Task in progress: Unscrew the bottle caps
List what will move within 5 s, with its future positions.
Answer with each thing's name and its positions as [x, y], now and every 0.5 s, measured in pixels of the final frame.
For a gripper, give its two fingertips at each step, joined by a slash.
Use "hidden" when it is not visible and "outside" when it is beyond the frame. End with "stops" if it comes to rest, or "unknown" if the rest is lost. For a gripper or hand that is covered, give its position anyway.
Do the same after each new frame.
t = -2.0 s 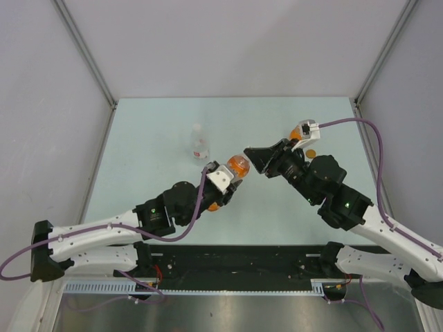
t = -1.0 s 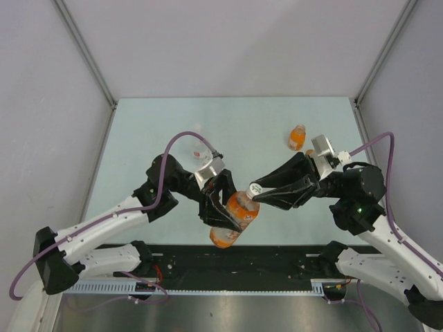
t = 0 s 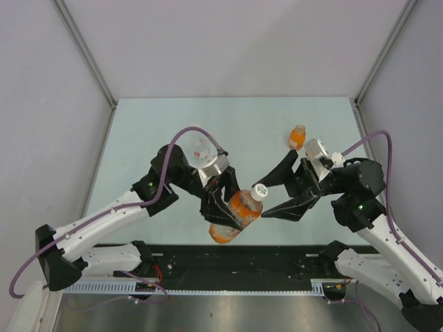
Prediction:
tall orange drink bottle: [237, 215] [236, 180] [232, 172] [233, 175] [233, 176] [233, 177] [233, 185] [233, 205] [232, 217] [233, 212] [234, 205]
white bottle cap: [260, 191] [255, 149] [252, 142] [252, 145] [253, 146] hidden hidden [260, 183] [264, 200] [266, 195] [266, 186]
robot's left gripper: [252, 214]/[243, 227] [246, 172]/[251, 185] [234, 162]/[245, 172] [234, 163]/[245, 174] [235, 164]/[245, 175] [235, 165]/[246, 175] [240, 173]/[248, 186] [248, 201]/[244, 215] [247, 220]/[237, 229] [244, 227]/[234, 232] [245, 221]/[236, 227]
robot's right gripper: [260, 211]/[252, 186] [261, 174]/[270, 154] [268, 145]/[281, 139] [254, 143]/[267, 142] [251, 141]/[262, 140] [253, 142]/[256, 142] [252, 151]/[256, 148] [253, 181]/[252, 173] [261, 207]/[258, 197] [264, 215]/[260, 205] [266, 209]/[262, 195]

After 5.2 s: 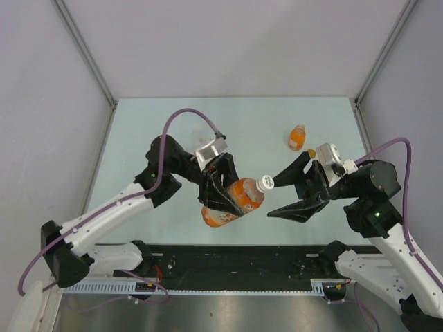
tall orange drink bottle: [235, 202] [232, 182] [227, 171] [227, 172] [230, 175] [230, 176] [230, 180] [232, 197] [236, 219] [237, 224] [238, 225]
white bottle cap: [267, 183] [258, 154] [247, 138] [246, 139] [248, 143] [248, 144] [252, 147] [260, 170] [267, 202] [270, 210] [272, 213]
robot's left gripper: [251, 204]/[243, 214] [248, 167]/[252, 177] [232, 162]/[241, 171] [229, 161]/[239, 168] [232, 163]/[242, 171] [233, 164]/[243, 172] [234, 167]/[244, 175] [248, 192]/[248, 205] [251, 222]/[244, 233] [252, 230]/[243, 239] [253, 232]/[244, 240]
robot's right gripper: [267, 211]/[261, 185] [265, 164]/[274, 148] [261, 140]/[273, 137] [247, 142]/[259, 141] [246, 139]/[255, 139] [248, 139]/[253, 139] [247, 142]/[251, 141] [256, 173]/[256, 165] [265, 208]/[261, 197] [270, 219]/[265, 207] [272, 222]/[266, 210]

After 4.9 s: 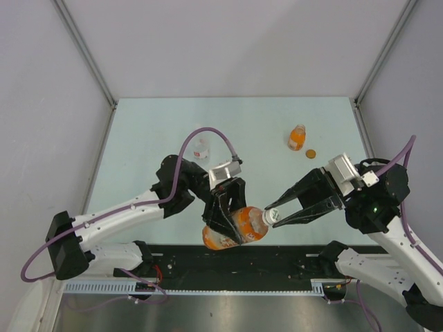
tall orange drink bottle: [237, 228] [240, 215] [239, 195] [234, 179] [229, 172] [230, 172] [231, 174] [230, 176] [231, 194] [233, 212] [234, 221]
white bottle cap: [272, 216] [272, 200] [268, 171] [258, 149] [248, 139] [247, 139] [248, 142] [248, 144] [257, 167] [265, 193] [270, 207]
robot's left gripper: [252, 232]/[242, 241] [256, 219]/[249, 230] [255, 189]/[255, 202] [235, 160]/[243, 169] [227, 156]/[237, 164] [232, 160]/[242, 168] [233, 162]/[243, 170] [234, 164]/[244, 172] [245, 186]/[247, 198] [250, 217]/[242, 228] [248, 226]/[239, 234]
robot's right gripper: [272, 222]/[266, 211] [273, 219]/[264, 197] [263, 191]/[263, 167] [268, 155]/[281, 145] [257, 141]/[269, 140] [248, 136]/[260, 136] [247, 137]/[253, 136] [246, 139]/[251, 138] [252, 166]/[253, 158] [263, 204]/[259, 193] [268, 217]/[263, 206]

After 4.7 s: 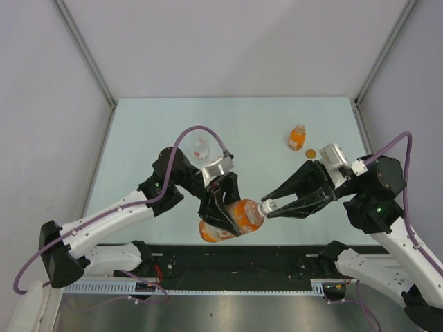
tall orange drink bottle: [233, 221] [234, 221] [231, 204] [219, 192] [211, 188] [209, 190] [208, 191] [210, 188] [216, 184] [225, 187] [232, 195]
white bottle cap: [269, 206] [271, 209] [279, 176] hidden hidden hidden hidden [287, 165] hidden hidden hidden
robot's left gripper: [249, 223]/[240, 232] [249, 224]/[240, 233] [246, 205]/[240, 216] [234, 182]/[234, 194] [222, 179]/[226, 189] [219, 181]/[223, 191] [219, 182]/[223, 191] [219, 181]/[223, 190] [223, 175]/[229, 183] [235, 177]/[239, 185] [244, 189]/[247, 198]
robot's right gripper: [266, 212]/[261, 201] [271, 216]/[266, 204] [274, 185]/[274, 174] [287, 144]/[295, 145] [289, 158]/[295, 160] [286, 166]/[292, 168] [283, 162]/[292, 165] [280, 160]/[293, 164] [271, 141]/[284, 141] [249, 166]/[256, 157] [241, 166]/[248, 159]

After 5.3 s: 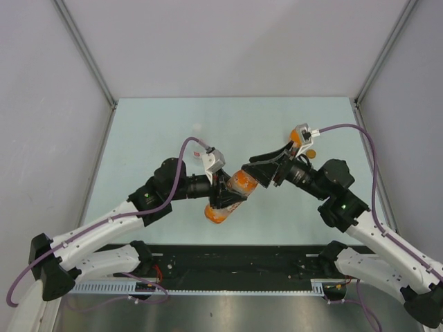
tall orange drink bottle: [232, 194] [231, 192] [229, 188] [259, 150] [269, 135] [273, 131] stops
robot's left gripper: [244, 188]/[247, 197] [242, 185]/[246, 194] [234, 176]/[243, 194] [179, 151]/[203, 168] [172, 152]/[197, 168] [176, 154]/[201, 170] [182, 156]/[206, 172] [184, 156]/[208, 172] [184, 156]/[208, 172] [183, 156]/[207, 171] [153, 163]/[178, 160]
robot's right gripper: [243, 165]/[250, 158] [247, 167]/[251, 161] [248, 164]/[251, 160] [272, 131]/[279, 131] [270, 114]/[278, 114] [280, 112]/[288, 113] [277, 112]/[284, 112] [271, 114]/[289, 116] [270, 115]/[289, 117] [269, 120]/[290, 122] [211, 137]/[232, 131]

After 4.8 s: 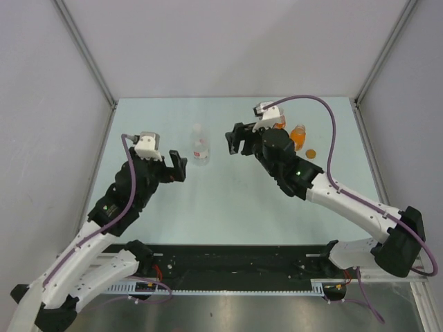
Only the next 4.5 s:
clear bottle with red label: [200, 145] [200, 145] [200, 145] [198, 146] [206, 144] [227, 153] [233, 176] [224, 188] [225, 185] [227, 183]
robot's left gripper: [159, 156]/[186, 158] [158, 174]/[180, 169] [157, 176]/[180, 171] [157, 178]/[180, 174] [155, 176]/[179, 172] [181, 153]/[199, 162] [223, 165]/[227, 187] [229, 173]/[229, 199] [232, 179]/[231, 205] [234, 184]/[233, 202]
robot's right gripper: [228, 133]/[249, 129] [197, 146]/[217, 138] [187, 132]/[207, 124] [192, 128]/[200, 125] [193, 129]/[201, 126] [244, 119]/[253, 118] [248, 144]/[251, 142] [237, 159]/[239, 154] [241, 159]/[243, 153] [242, 157]/[244, 151]

